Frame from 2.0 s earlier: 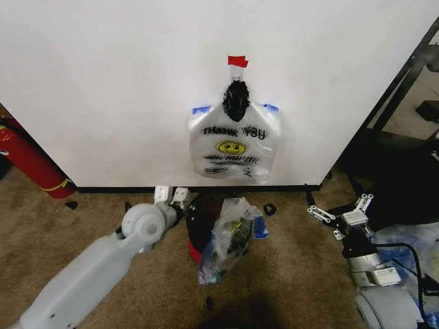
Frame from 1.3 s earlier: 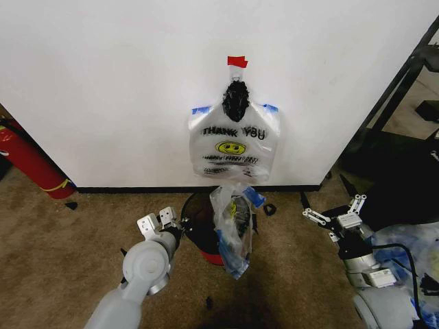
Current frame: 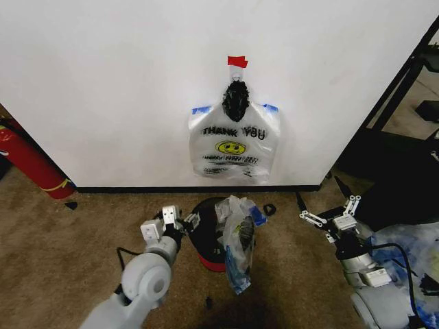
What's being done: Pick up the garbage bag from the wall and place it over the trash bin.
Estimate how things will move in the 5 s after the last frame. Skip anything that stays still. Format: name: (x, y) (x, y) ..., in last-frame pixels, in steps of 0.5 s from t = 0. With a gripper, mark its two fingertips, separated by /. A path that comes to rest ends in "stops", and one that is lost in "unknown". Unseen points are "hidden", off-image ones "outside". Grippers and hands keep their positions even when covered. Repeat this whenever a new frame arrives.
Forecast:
translucent plastic bag with blue trim: (239, 239) (239, 239) (239, 239) (239, 238) (238, 238) (237, 236) (231, 233) stops
robot's left gripper: (181, 207)/(200, 205) (216, 179)/(238, 205) (245, 203)/(264, 232) (245, 195)/(254, 219) (243, 209)/(245, 217) (232, 210)/(232, 210) (217, 198)/(217, 198) (210, 204)/(210, 204) (209, 205)/(209, 205) (214, 201)/(214, 201) (214, 201)/(214, 201)
robot's right gripper: (333, 179)/(299, 192) (334, 182)/(302, 194) (338, 186)/(307, 197) (335, 189)/(304, 200) (334, 190)/(303, 201) (331, 190)/(300, 202) (310, 198)/(284, 214) (286, 216)/(267, 233) (272, 220)/(252, 229) (260, 223)/(240, 228) (255, 223)/(235, 223)

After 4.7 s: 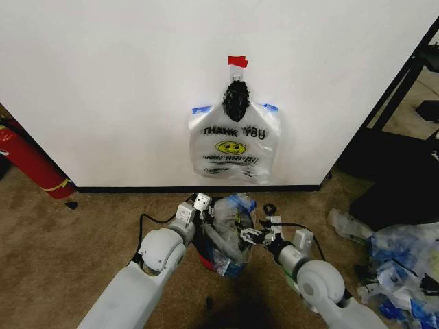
translucent plastic bag with blue trim: (230, 233) (230, 233) (233, 230) (239, 229) (243, 227) (240, 222) (238, 219) (239, 221) (238, 222) (239, 226) (241, 239)
red and black trash bin: (222, 233) (220, 233) (224, 233) (236, 234) (247, 233) (247, 227) (246, 223) (244, 224) (244, 225) (246, 229) (250, 244)
robot's left gripper: (214, 201)/(215, 201) (214, 201)/(214, 201) (213, 202)/(214, 202) (213, 207)/(213, 207) (200, 205)/(200, 205) (190, 200)/(194, 201) (197, 197)/(212, 213) (212, 203)/(222, 221) (221, 211)/(224, 217) (220, 207)/(220, 207) (198, 190)/(198, 190)
robot's right gripper: (257, 221)/(237, 223) (253, 226)/(238, 226) (249, 225)/(245, 224) (252, 225)/(252, 225) (274, 219)/(274, 219) (270, 213)/(270, 213) (272, 205)/(272, 205) (269, 202)/(269, 202) (268, 202)/(267, 202) (271, 203)/(270, 203) (270, 217)/(269, 217)

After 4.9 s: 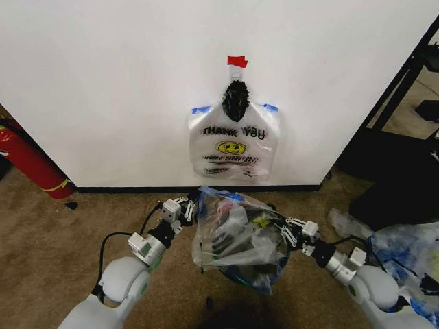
translucent plastic bag with blue trim: (240, 237) (245, 228) (249, 217) (250, 211) (251, 208) (247, 209) (247, 208) (248, 204) (249, 201) (244, 204) (234, 207)
red and black trash bin: (248, 243) (250, 231) (251, 219) (251, 214) (252, 211) (248, 212) (247, 212) (251, 207) (254, 202) (247, 204) (236, 208)
robot's left gripper: (202, 188)/(202, 188) (203, 205)/(203, 205) (184, 199)/(194, 202) (197, 218)/(221, 220) (216, 233)/(238, 229) (222, 233)/(243, 228) (225, 233)/(236, 230) (229, 233)/(229, 233) (212, 241)/(213, 241) (199, 235)/(199, 235) (193, 239)/(197, 239)
robot's right gripper: (268, 214)/(268, 215) (275, 210)/(275, 210) (279, 206)/(278, 206) (280, 204)/(279, 204) (280, 201)/(280, 201) (277, 201)/(277, 201) (276, 199)/(276, 199) (280, 199)/(280, 199) (286, 197)/(286, 197) (277, 204)/(277, 204) (265, 203)/(265, 203)

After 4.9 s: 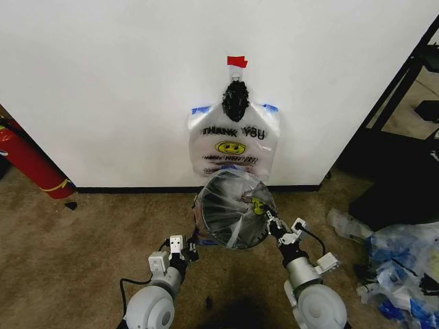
translucent plastic bag with blue trim: (235, 208) (232, 204) (233, 205) (237, 207) (229, 211) (218, 217) (215, 221) (209, 225) stops
red and black trash bin: (236, 209) (234, 203) (236, 204) (240, 207) (231, 215) (219, 223) (215, 226) (209, 231) (206, 236) (207, 234) (209, 233)
robot's left gripper: (196, 236)/(196, 236) (183, 246)/(198, 248) (189, 249)/(214, 257) (184, 230)/(211, 236) (204, 213)/(223, 222) (215, 218)/(217, 219) (219, 217)/(219, 217) (211, 218)/(211, 218) (203, 212)/(203, 212) (203, 211)/(203, 211) (223, 232)/(223, 232)
robot's right gripper: (266, 206)/(266, 205) (264, 198)/(264, 198) (267, 201)/(267, 201) (268, 203)/(267, 203) (255, 204)/(254, 204) (246, 205)/(246, 205) (241, 206)/(241, 206) (236, 208)/(236, 208) stops

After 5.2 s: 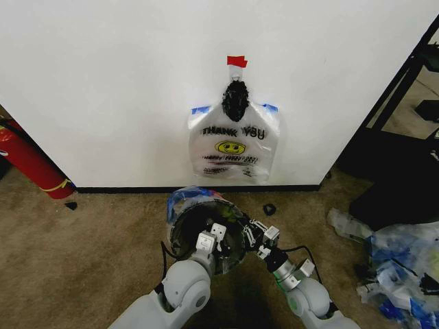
translucent plastic bag with blue trim: (206, 230) (207, 230) (207, 229) (205, 227) (205, 227) (206, 228) (206, 229) (216, 227) (231, 228) (246, 239) (253, 248)
red and black trash bin: (208, 234) (208, 234) (208, 234) (206, 233) (207, 232) (207, 234) (207, 235) (218, 231) (233, 230) (247, 241) (254, 247)
robot's left gripper: (226, 234)/(226, 234) (212, 226)/(212, 227) (220, 222)/(220, 222) (229, 225)/(230, 225) (217, 211)/(217, 211) (213, 202)/(213, 202) (207, 203)/(207, 203) (224, 217)/(224, 217) (220, 205)/(227, 210) (203, 201)/(222, 215) (188, 196)/(211, 210)
robot's right gripper: (235, 212)/(235, 212) (236, 212)/(235, 212) (236, 211)/(236, 211) (233, 210)/(233, 210) (237, 208)/(236, 209) (237, 210)/(236, 210) (233, 216)/(233, 216) (242, 205)/(242, 205) (259, 209)/(259, 209) (274, 212)/(273, 213) (273, 218)/(273, 218)

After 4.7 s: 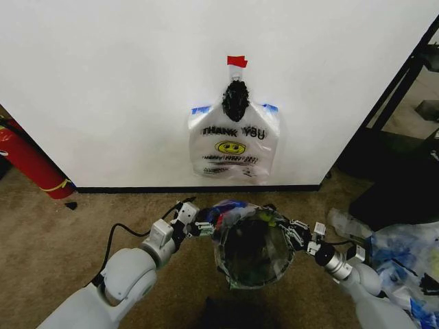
translucent plastic bag with blue trim: (252, 244) (254, 247) (252, 233) (250, 211) (252, 204) (253, 199) (249, 201) (244, 213) (240, 225) (235, 235) (231, 243)
red and black trash bin: (253, 245) (254, 246) (252, 233) (251, 209) (252, 203) (252, 199) (247, 202) (243, 214) (239, 225) (236, 235) (233, 241)
robot's left gripper: (196, 199)/(219, 215) (187, 197)/(209, 210) (193, 194)/(215, 208) (164, 198)/(188, 208) (199, 218)/(224, 224) (195, 216)/(218, 222) (192, 214)/(215, 222) (190, 220)/(215, 230) (174, 218)/(202, 223) stops
robot's right gripper: (274, 216)/(274, 216) (273, 219)/(273, 219) (275, 210)/(275, 210) (281, 196)/(281, 196) (285, 192)/(284, 191) (282, 194)/(282, 194) (279, 196)/(279, 196) (276, 194)/(276, 194) (269, 208)/(269, 208) (257, 220)/(257, 220) (254, 225)/(254, 225)

